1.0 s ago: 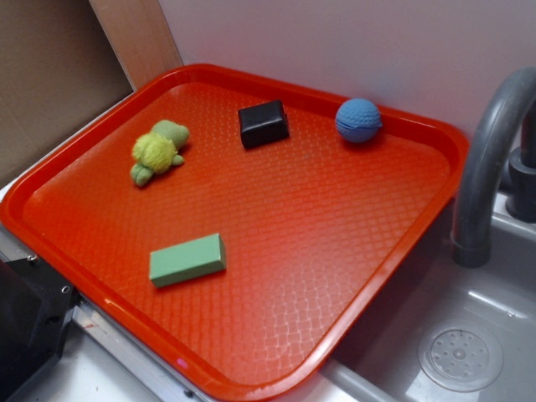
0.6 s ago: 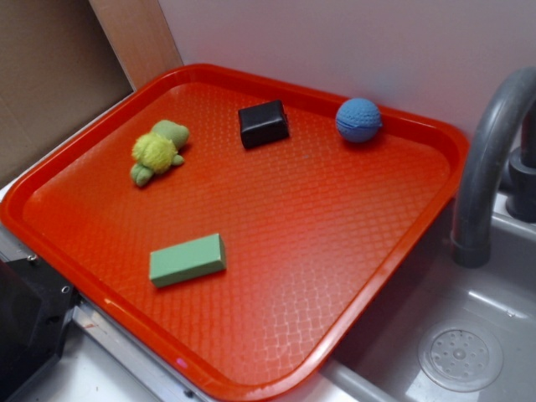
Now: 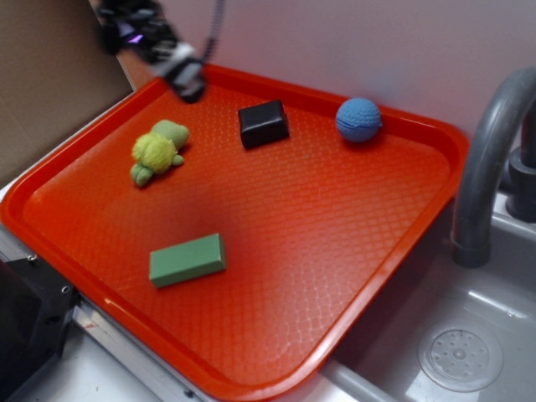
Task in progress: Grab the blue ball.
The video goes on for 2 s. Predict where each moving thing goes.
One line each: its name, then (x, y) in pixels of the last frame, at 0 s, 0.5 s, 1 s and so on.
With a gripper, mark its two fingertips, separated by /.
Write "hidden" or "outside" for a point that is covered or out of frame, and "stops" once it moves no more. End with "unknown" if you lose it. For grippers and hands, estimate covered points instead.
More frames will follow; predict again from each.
blue ball: (358, 120) (357, 120) (348, 120) hidden (139, 22)
robot's right gripper: (173, 59)/(202, 88) (327, 85)/(361, 105) (342, 115)/(377, 140) (305, 124)/(329, 147) (122, 32)/(140, 55)

